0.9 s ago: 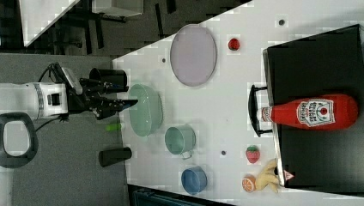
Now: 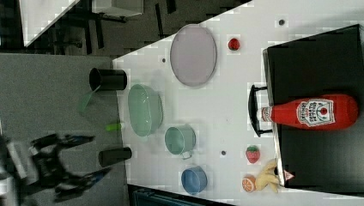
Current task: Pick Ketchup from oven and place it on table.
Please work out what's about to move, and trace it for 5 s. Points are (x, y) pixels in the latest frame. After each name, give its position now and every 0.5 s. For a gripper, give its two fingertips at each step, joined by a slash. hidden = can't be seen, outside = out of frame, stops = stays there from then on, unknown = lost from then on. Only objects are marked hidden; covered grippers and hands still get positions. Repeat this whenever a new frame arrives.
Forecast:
red plush ketchup bottle: (315, 113) (315, 113) (315, 113) (315, 112) (315, 111) (301, 110) (235, 109) (169, 107) (177, 110) (203, 113) (214, 114)
black robot gripper: (94, 138)/(111, 169) (173, 120)/(184, 156) (253, 102)/(257, 143) (292, 94)/(292, 136) (303, 93)/(301, 132) (299, 93)/(296, 128) (232, 96)/(235, 121) (165, 98)/(174, 114) (174, 103)/(182, 117) (200, 107)/(207, 121) (203, 99)/(213, 116)

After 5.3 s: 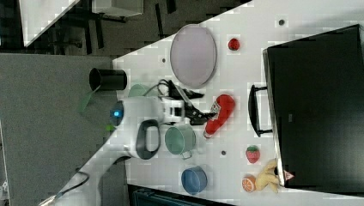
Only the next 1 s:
black robot gripper: (204, 95)/(217, 114) (167, 90)/(181, 111) (130, 84)/(144, 108)

